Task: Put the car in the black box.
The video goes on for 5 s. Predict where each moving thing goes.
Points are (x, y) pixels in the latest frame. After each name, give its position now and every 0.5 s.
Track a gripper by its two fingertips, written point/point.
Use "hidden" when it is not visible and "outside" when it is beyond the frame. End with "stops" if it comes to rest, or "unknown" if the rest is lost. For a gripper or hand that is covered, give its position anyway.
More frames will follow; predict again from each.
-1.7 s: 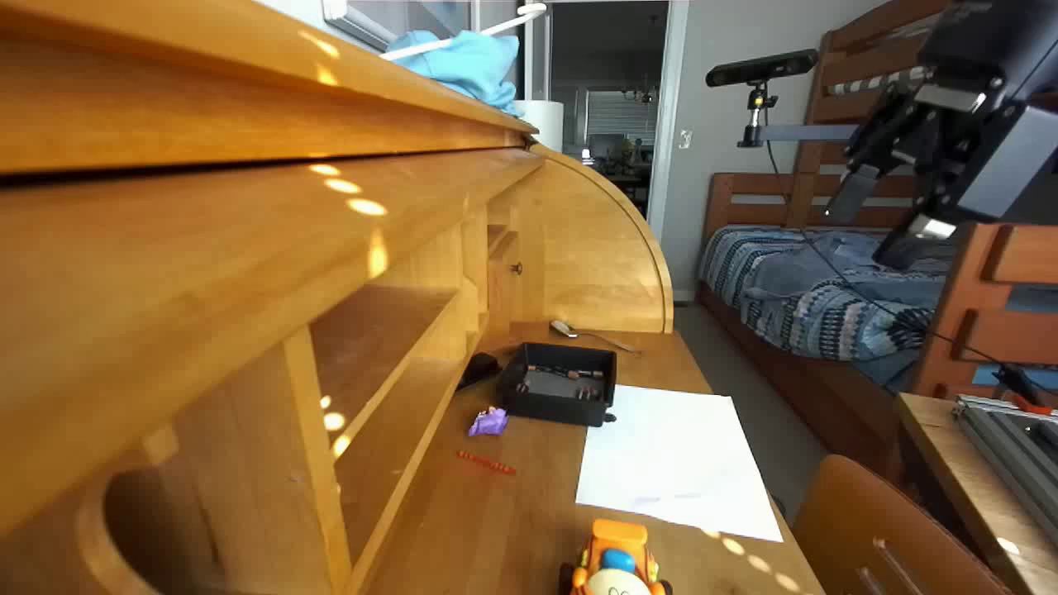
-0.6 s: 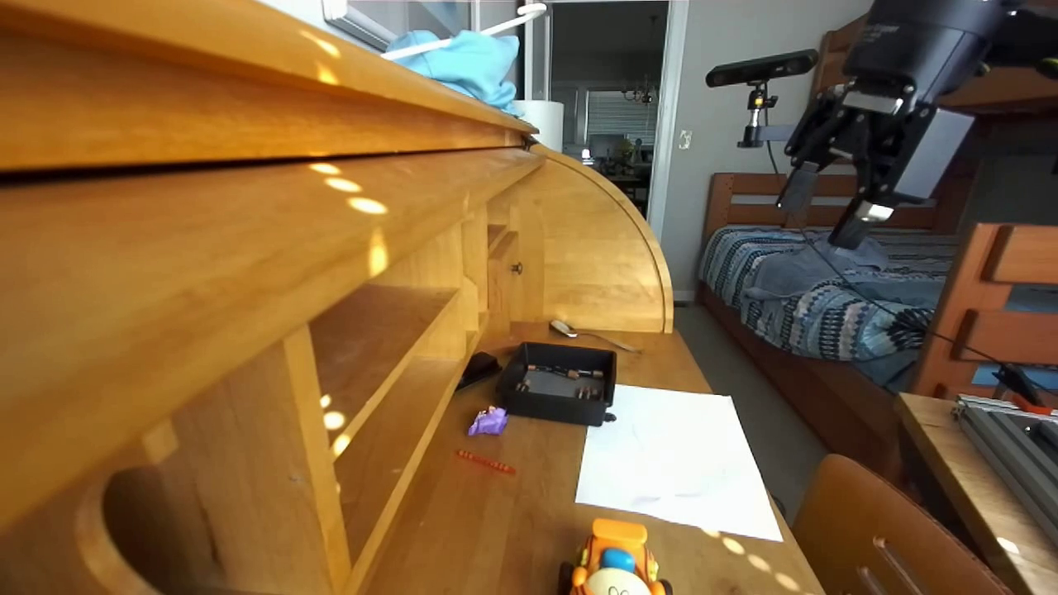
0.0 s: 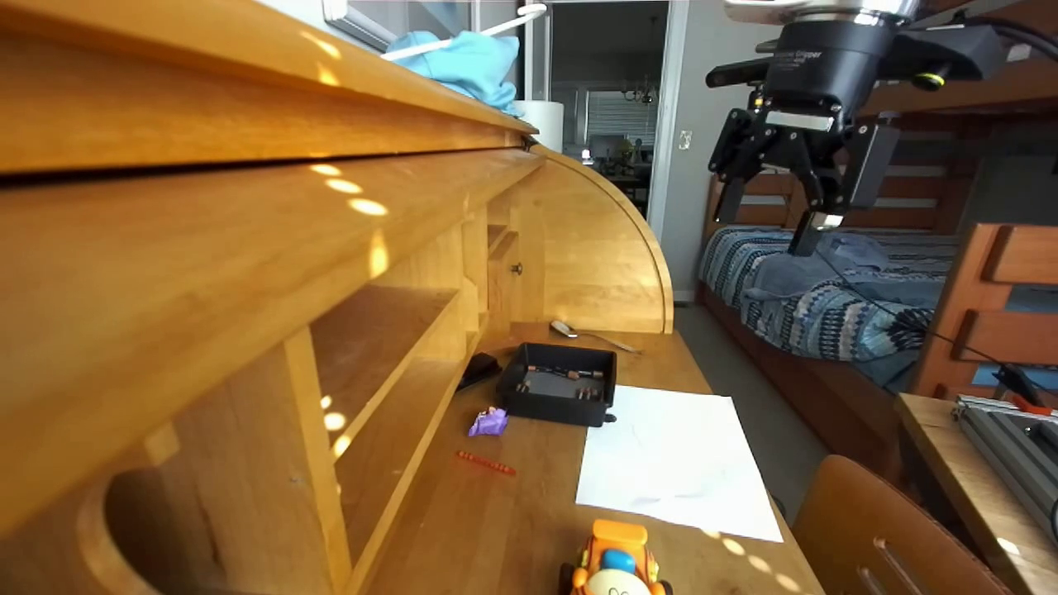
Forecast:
orange toy car: (617, 580) (617, 580) (617, 580) (617, 580) (617, 580) (617, 580) (617, 580) (617, 580) (613, 576) (609, 571) (657, 532)
gripper: (722, 221)/(790, 251) (694, 276)/(782, 310) (694, 279)/(781, 314) (662, 347)/(753, 378) (589, 433)/(681, 472) (566, 501)/(660, 535) (565, 549)/(663, 573) (568, 572)/(668, 587) (576, 575)/(652, 586) (574, 560)/(650, 582) (627, 494)/(698, 528)

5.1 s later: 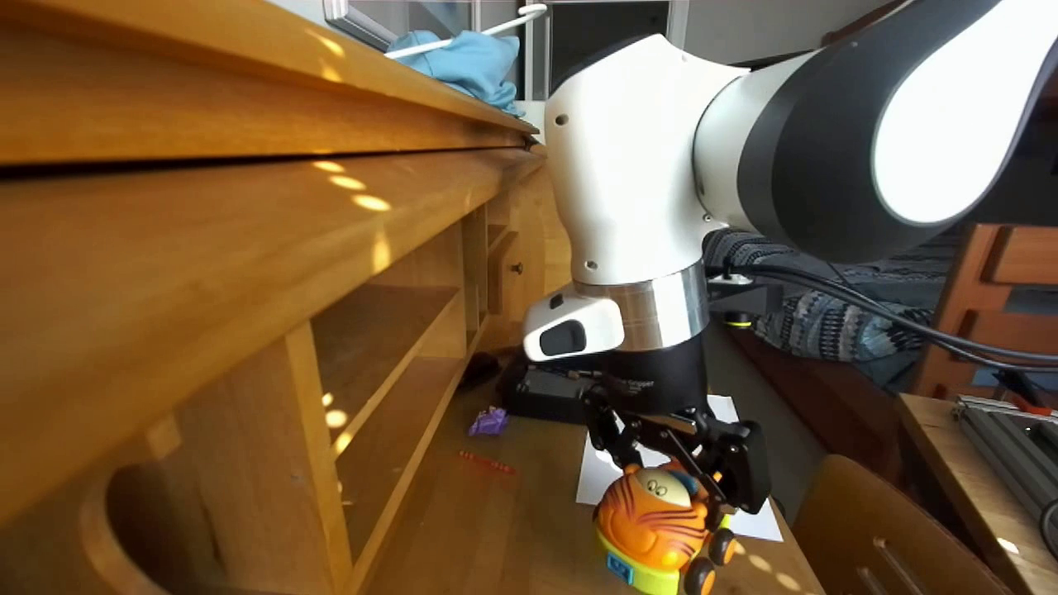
orange toy car: (665, 526) (682, 453) (696, 386) (679, 357) (656, 337) (604, 311) (575, 328) (560, 347) (560, 360) (560, 367) (557, 370)
gripper: (637, 490)/(708, 524) (684, 433)/(736, 460) (697, 370)/(724, 388) (687, 355)/(706, 370) (666, 334)/(669, 346) (622, 306)/(604, 315) (591, 320)/(569, 332) (580, 341)/(556, 354) (579, 353)/(554, 365) (582, 359)/(555, 370) (578, 364)/(551, 376)

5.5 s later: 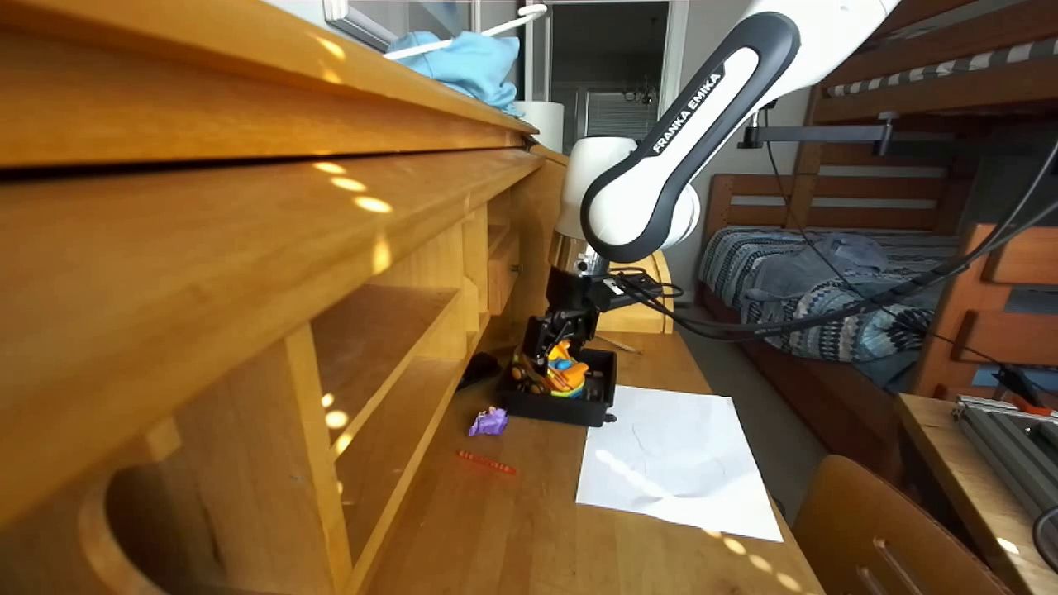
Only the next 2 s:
gripper: (569, 365)/(542, 376) (571, 364)/(541, 377) (573, 359)/(537, 372) (581, 351)/(546, 365) (614, 345)/(586, 363)

